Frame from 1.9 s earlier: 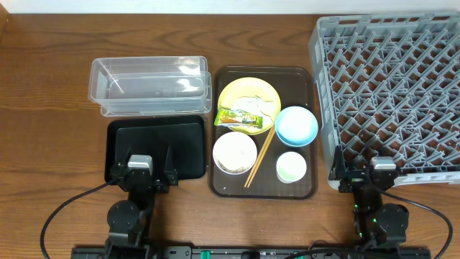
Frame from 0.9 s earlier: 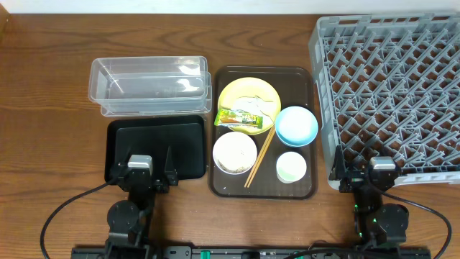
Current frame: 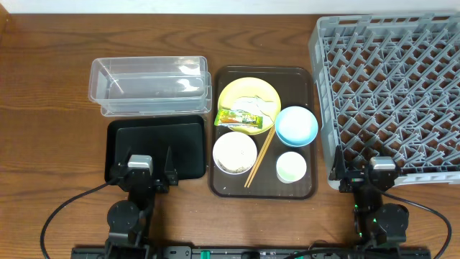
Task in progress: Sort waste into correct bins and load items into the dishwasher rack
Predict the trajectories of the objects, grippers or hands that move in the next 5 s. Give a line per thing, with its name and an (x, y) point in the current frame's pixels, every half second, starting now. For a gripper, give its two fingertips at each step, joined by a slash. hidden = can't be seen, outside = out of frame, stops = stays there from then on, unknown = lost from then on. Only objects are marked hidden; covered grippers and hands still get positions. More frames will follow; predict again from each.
crumpled white napkin: (254, 109) (254, 109) (254, 109) (254, 109) (254, 109) (254, 109) (254, 109) (253, 109) (248, 105) stops
robot's left gripper: (131, 147)/(169, 149) (131, 147)/(169, 149) (133, 149)/(170, 150) (143, 141)/(179, 144) (158, 106)/(193, 111) (225, 94)/(248, 114) (244, 110)/(262, 131) (241, 105)/(259, 125) (250, 110)/(252, 112) (241, 80)/(241, 81) (172, 57)/(185, 60)
robot's right gripper: (338, 148)/(378, 147) (341, 147)/(381, 147) (345, 144)/(385, 145) (344, 132)/(386, 135) (341, 126)/(381, 127) stops

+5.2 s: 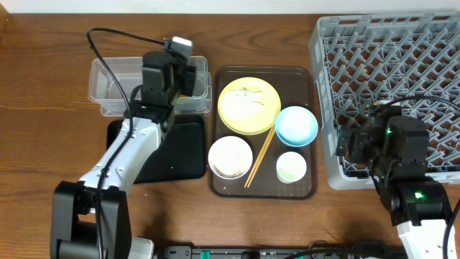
crumpled white napkin: (245, 103) (245, 103) (247, 99) (228, 82) (190, 72) (174, 89) stops
robot's left gripper: (180, 57)/(196, 62) (231, 89)/(248, 100) (236, 107)/(242, 111) (223, 82)/(226, 84) (166, 73)/(188, 78) (190, 109)/(222, 113) (238, 149)/(260, 152) (249, 157)/(257, 158) (250, 155)/(257, 156) (253, 158)/(259, 160) (254, 158)/(255, 159)

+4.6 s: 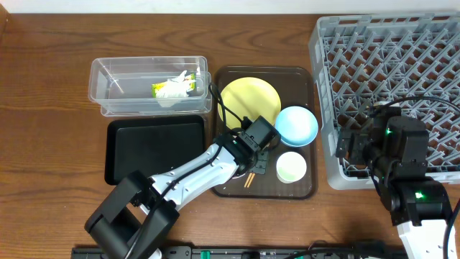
white bowl: (230, 158) (222, 151) (215, 144) (199, 136) (185, 134) (178, 138) (185, 135) (208, 116) (232, 98) (243, 96) (246, 99)
leftover rice: hidden hidden (213, 146) (191, 145) (174, 148) (170, 153) stops
robot's left gripper: (254, 159)/(259, 160) (253, 159)/(254, 159) (243, 146)/(244, 146) (205, 122)/(205, 122) (179, 122)/(179, 122) (169, 123)/(169, 122) (169, 123)/(169, 122) (201, 125)/(201, 125) (254, 97)/(255, 97) (259, 107)/(260, 107) (254, 104)/(268, 111)

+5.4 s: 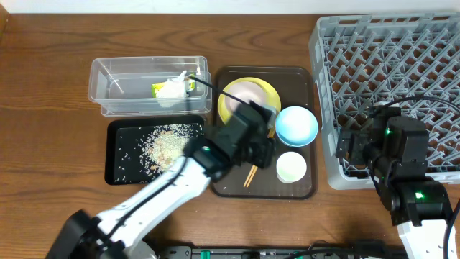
white cup: (291, 167) (285, 166) (283, 151) (282, 131) (281, 120) (286, 116) (320, 113) (386, 123) (397, 141) (397, 147) (398, 147)
robot's left gripper: (267, 139)/(281, 146) (280, 168)/(280, 168) (253, 108)/(254, 108) (270, 115)/(270, 115) (277, 127)/(277, 126) (271, 126)/(277, 123) (242, 137)/(263, 137) (195, 129)/(227, 135) (188, 127)/(220, 132) stops
robot's right gripper: (340, 130)/(380, 131) (340, 130)/(380, 131) (323, 126)/(359, 124) (283, 131)/(297, 114) (283, 133)/(285, 115) (283, 130)/(286, 116) (317, 102)/(333, 99) (382, 116)/(408, 122) (394, 131)/(417, 140) (380, 126)/(410, 139) (385, 128)/(416, 142)

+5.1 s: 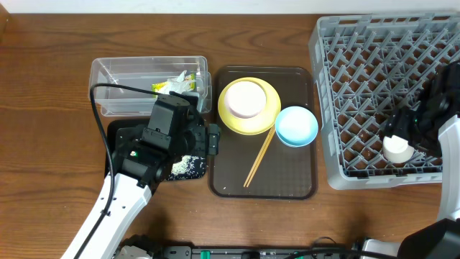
white cup: (398, 147) (398, 148) (397, 149) (397, 149) (397, 149) (396, 149) (397, 147) (400, 141) (398, 137) (389, 142) (389, 140)
robot's left gripper: (188, 127)/(220, 132) (188, 127)/(220, 132) (188, 127)/(220, 132) (188, 127)/(220, 132) (188, 127)/(220, 132) (188, 127)/(220, 132) (188, 127)/(220, 132) (188, 127)/(220, 132) (188, 127)/(220, 132) (188, 127)/(220, 132) (160, 141)/(195, 138)
robot's right gripper: (388, 131)/(420, 145) (393, 145)/(423, 160) (396, 145)/(425, 161) (391, 134)/(422, 152) (385, 137)/(415, 154) (390, 141)/(411, 152) (390, 144)/(409, 154) (400, 131)/(421, 142) (400, 127)/(421, 138) (381, 130)/(414, 148) (361, 100)/(386, 111)

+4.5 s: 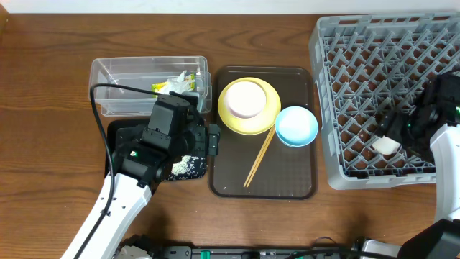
light blue bowl: (296, 127) (296, 127) (296, 127) (296, 127) (294, 126) (290, 133) (288, 121) (324, 54) (363, 12) (361, 22) (351, 35)
robot's left gripper: (188, 127)/(220, 132) (160, 141)/(195, 138) (148, 141)/(183, 134) stops
robot's right gripper: (381, 130)/(414, 148) (361, 100)/(386, 111) (297, 120)/(321, 120) (298, 134)/(319, 137) (303, 138)/(314, 140) (308, 143)/(310, 143) (310, 132)/(310, 132) (356, 46)/(356, 46) outside (376, 20)/(376, 20) (371, 40)/(371, 40)

